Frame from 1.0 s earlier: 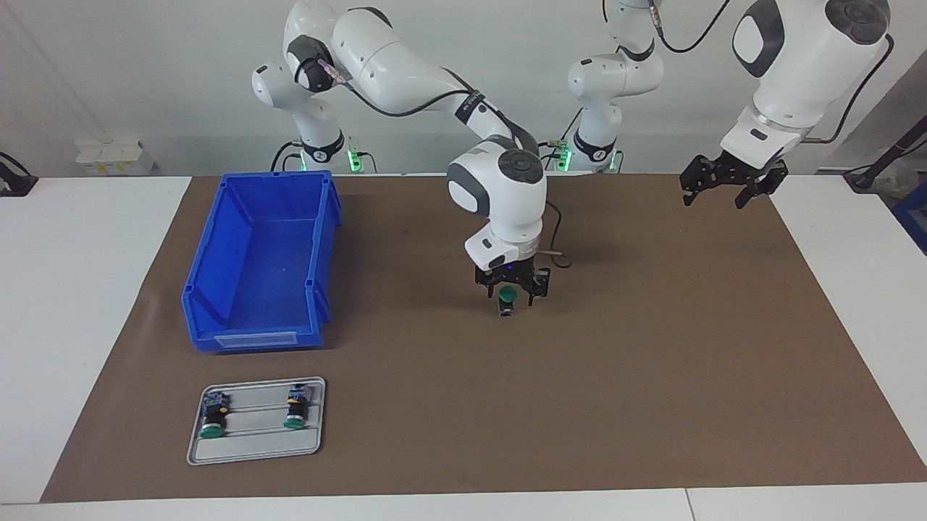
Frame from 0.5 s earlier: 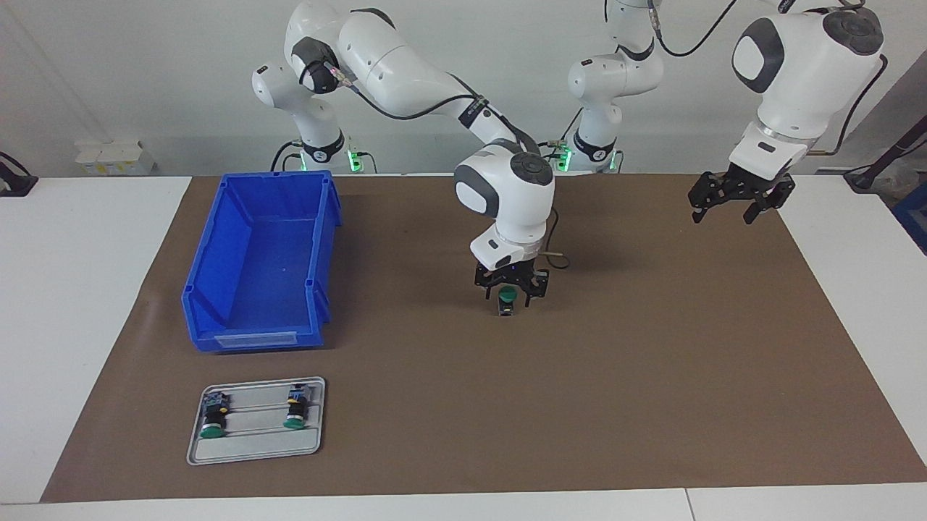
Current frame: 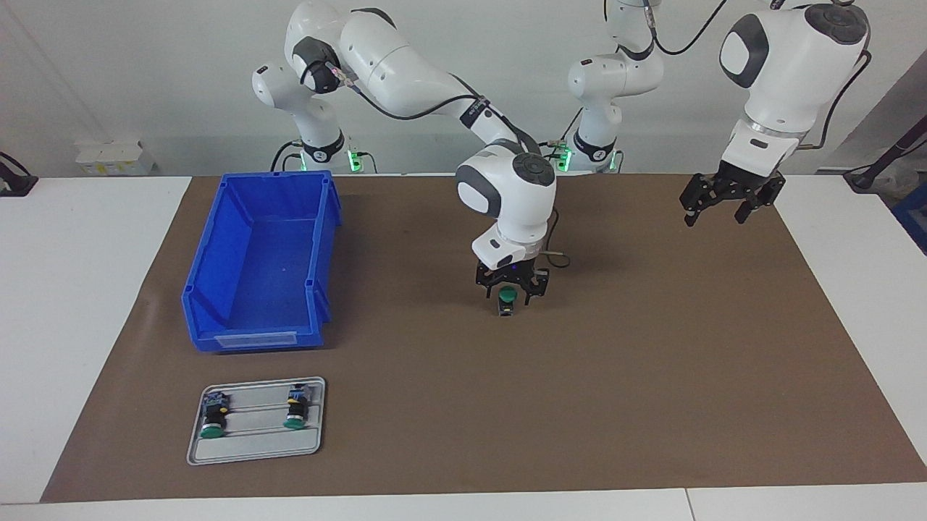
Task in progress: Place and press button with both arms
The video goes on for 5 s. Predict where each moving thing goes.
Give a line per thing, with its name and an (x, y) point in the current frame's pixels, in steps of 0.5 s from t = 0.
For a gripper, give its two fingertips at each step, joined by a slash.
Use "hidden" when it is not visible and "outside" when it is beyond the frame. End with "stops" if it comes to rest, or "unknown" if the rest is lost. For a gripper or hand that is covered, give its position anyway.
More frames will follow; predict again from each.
green push button: (507, 301) (491, 298) (475, 295) (428, 286) (361, 275) (295, 263) (276, 276) (269, 295) (273, 308) stops
robot's left gripper: (693, 221)/(740, 218) (704, 209)/(752, 206) (712, 211)/(762, 208) (703, 220)/(752, 217) stops
robot's right gripper: (490, 296)/(525, 303) (499, 299)/(517, 302) (484, 294)/(502, 298) (410, 280)/(430, 284) (317, 260)/(339, 259) (275, 261)/(296, 252) (253, 279)/(269, 265) (260, 302)/(269, 286) (272, 317)/(279, 301) (267, 319)/(274, 303) (264, 324)/(275, 296)

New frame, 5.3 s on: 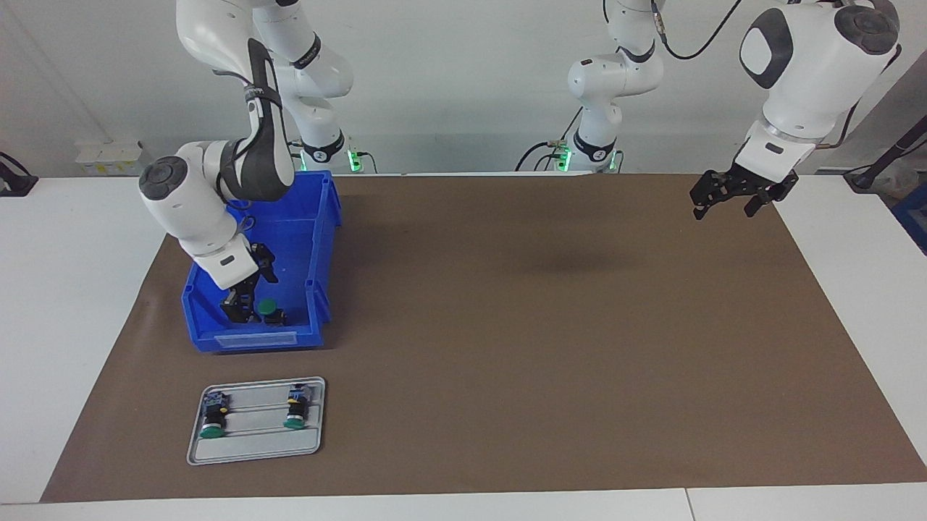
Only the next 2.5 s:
robot's right gripper: (257, 320)/(273, 283) (240, 311)/(269, 276) (278, 292)/(321, 268) (269, 249)/(321, 245) (239, 207)/(292, 210) (217, 196)/(270, 201)

